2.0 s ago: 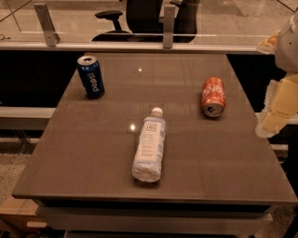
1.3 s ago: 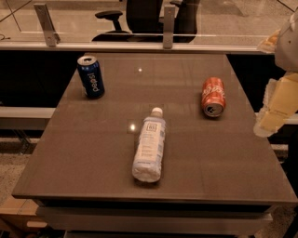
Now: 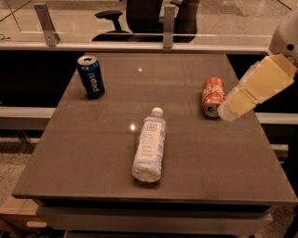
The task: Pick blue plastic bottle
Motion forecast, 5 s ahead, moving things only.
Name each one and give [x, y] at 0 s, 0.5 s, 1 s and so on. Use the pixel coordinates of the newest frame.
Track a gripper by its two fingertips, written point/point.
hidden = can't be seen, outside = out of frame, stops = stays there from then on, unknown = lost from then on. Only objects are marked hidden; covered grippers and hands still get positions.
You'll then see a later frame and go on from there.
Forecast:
robot gripper: [223, 115]/[277, 51] [221, 111]/[280, 51] [214, 105]/[283, 54] [200, 97]/[282, 61] [179, 93]/[273, 70] [165, 95]/[262, 84] [162, 97]/[262, 97] [148, 102]/[244, 103] [130, 110]/[217, 109] [129, 118]/[214, 121] [128, 124]/[210, 132]

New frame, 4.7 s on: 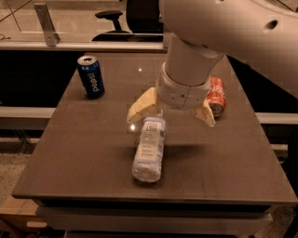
clear plastic bottle with blue and white label: [150, 146] [150, 146] [150, 146] [150, 146] [150, 146] [150, 145] [154, 141] [162, 133] [168, 124] [166, 116] [160, 100]
robot gripper: [129, 121]/[213, 125] [128, 126]/[209, 136] [121, 131]/[201, 141] [114, 136]/[191, 144] [115, 141]/[179, 148] [129, 143]/[169, 147] [138, 142]/[170, 143] [146, 136]/[177, 135] [153, 125]/[181, 123] [152, 117]/[175, 112] [147, 102]/[166, 96]

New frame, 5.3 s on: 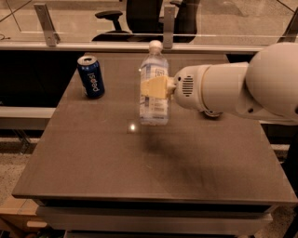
clear plastic bottle with blue and white label: [155, 86] [150, 74] [146, 73] [144, 79] [145, 81] [148, 91] [151, 101] [152, 108] [150, 108] [148, 110] [142, 114]
robot gripper: [142, 89]/[159, 84] [138, 82]/[154, 74] [135, 87]/[152, 72] [136, 95]/[152, 74] [139, 101]/[155, 77] [142, 111]/[158, 87] [145, 120]/[161, 96] [145, 125]/[163, 102] [144, 126]/[161, 103] [142, 128]/[159, 104] [137, 136]/[154, 108]

